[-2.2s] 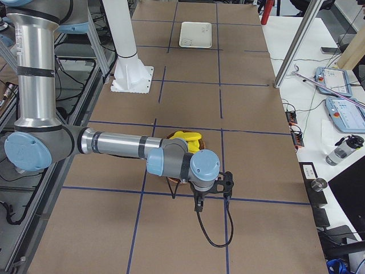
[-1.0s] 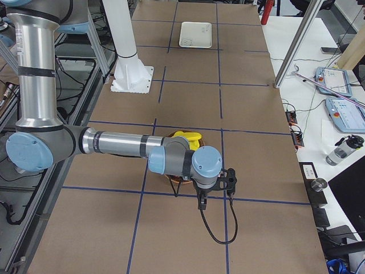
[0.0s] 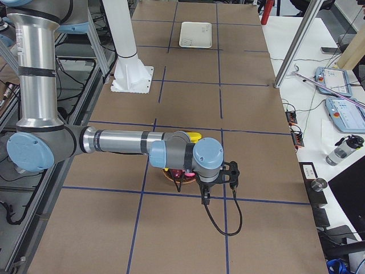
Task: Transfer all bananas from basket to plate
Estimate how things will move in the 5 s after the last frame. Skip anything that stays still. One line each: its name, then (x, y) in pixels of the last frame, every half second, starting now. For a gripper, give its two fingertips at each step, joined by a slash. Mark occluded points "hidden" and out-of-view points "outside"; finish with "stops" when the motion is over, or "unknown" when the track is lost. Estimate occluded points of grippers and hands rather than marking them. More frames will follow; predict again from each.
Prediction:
robot's right gripper: (205, 176)/(205, 198) (205, 175)/(204, 197) (197, 161)/(197, 182) (186, 148)/(186, 166) (179, 147)/(180, 164) (177, 150)/(178, 166) (178, 153)/(179, 169) (177, 154)/(179, 170) (176, 157)/(177, 168) (176, 159)/(177, 166) (175, 156)/(175, 163)

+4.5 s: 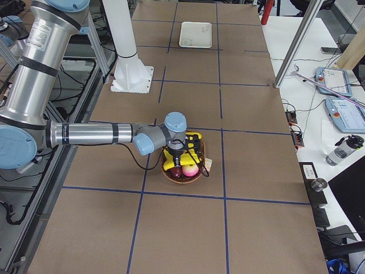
bright yellow banana: (181, 161) (182, 157) (190, 145) (209, 116) (210, 95) (210, 74) (206, 61) (198, 52) (195, 49) stops
robot's left gripper: outside outside outside outside (213, 7)/(214, 8) (218, 26)/(219, 28) (218, 36)/(221, 34) (209, 44)/(214, 38) (198, 49)/(204, 43) (195, 51)/(199, 45) (195, 52)/(198, 49)
robot's right gripper: (176, 159)/(177, 166) (175, 156)/(175, 163) (184, 145)/(185, 153) (206, 111)/(207, 118) (211, 84)/(211, 91) (204, 71)/(203, 77) (196, 59)/(196, 65) (189, 50)/(189, 56) (185, 46)/(186, 53) stops

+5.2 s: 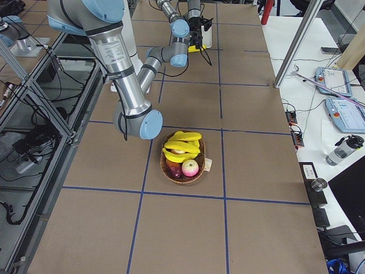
bright yellow banana: (194, 49) (197, 48) (198, 41) (200, 33) (201, 25) (201, 25) (200, 27) stops
robot's left gripper: (196, 52)/(198, 49) (198, 51)/(200, 49) (206, 50)/(208, 49) (204, 36)/(205, 38) (204, 25)/(205, 27) (202, 25)/(203, 27) (201, 24)/(202, 27) (204, 19)/(205, 23) (206, 18)/(209, 21) stops
robot's right gripper: (186, 45)/(186, 54) (186, 41)/(187, 56) (190, 42)/(190, 57) (195, 46)/(194, 61) (197, 49)/(196, 63) (197, 49)/(196, 64) (198, 49)/(196, 64) (200, 59)/(198, 73) (192, 87)/(192, 101) (188, 102)/(190, 115) (185, 115)/(188, 128)

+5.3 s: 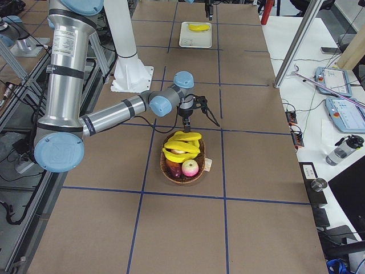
golden yellow banana: (186, 136) (186, 136) (186, 136) (186, 136) (186, 136) (184, 135) (183, 134) (183, 124) (187, 111) (190, 88) (192, 67)
robot's left gripper: (207, 18)/(210, 21) (207, 18)/(210, 21) (207, 18)/(210, 21) (207, 18)/(210, 20) (207, 18)/(210, 20) (207, 18)/(210, 20) (207, 18)/(210, 20) (207, 18)/(210, 20) (207, 18)/(210, 20) (209, 19)/(212, 21) (211, 29)/(214, 30)
robot's right gripper: (185, 119)/(187, 132) (184, 124)/(186, 136) (184, 128)/(185, 139) (184, 130)/(185, 140) (184, 132)/(185, 140) (184, 134)/(185, 140) (183, 132)/(184, 138) (182, 120)/(183, 127) (186, 108)/(187, 115) (193, 82)/(194, 89) (191, 63)/(191, 69)

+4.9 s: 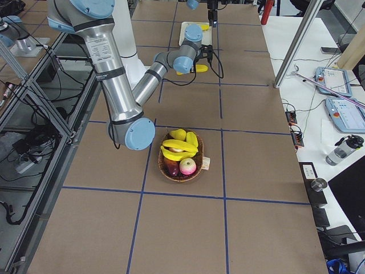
golden yellow banana: (192, 69) (191, 61) (189, 54) (188, 49) (187, 48) (188, 47) (188, 47) (191, 45) (194, 41) (196, 38) (196, 35)
robot's left gripper: (211, 26)/(214, 27) (207, 34)/(212, 32) (199, 42)/(204, 39) (194, 49)/(198, 45) (191, 51)/(195, 48) (191, 50)/(193, 49) (191, 49)/(193, 48) (198, 52)/(199, 51) (206, 44)/(207, 45) (202, 35)/(203, 36) (198, 33)/(199, 35)
robot's right gripper: (192, 66)/(192, 72) (190, 54)/(189, 60) (187, 49)/(187, 55) (185, 45)/(185, 51) (184, 44)/(184, 50) (184, 44)/(184, 51) (184, 38)/(183, 52) (185, 37)/(184, 52) (189, 41)/(187, 55) (190, 45)/(189, 59) (190, 47)/(189, 61)

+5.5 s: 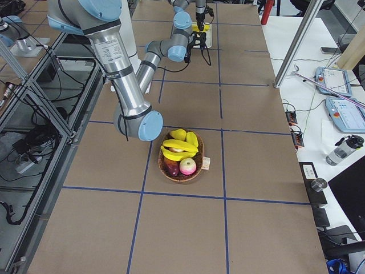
robot's left gripper: (199, 32)/(200, 34) (200, 31)/(201, 34) (202, 25)/(204, 31) (204, 24)/(207, 27) (200, 35)/(203, 38) (197, 42)/(199, 45) stops
robot's right gripper: (190, 47)/(189, 61) (191, 47)/(189, 61) (191, 48)/(189, 62) (192, 65)/(189, 79) (184, 86)/(182, 100) (181, 105)/(180, 119) (180, 118)/(179, 133) (176, 126)/(175, 141) (171, 130)/(170, 145) (169, 134)/(168, 148) (170, 138)/(169, 149)

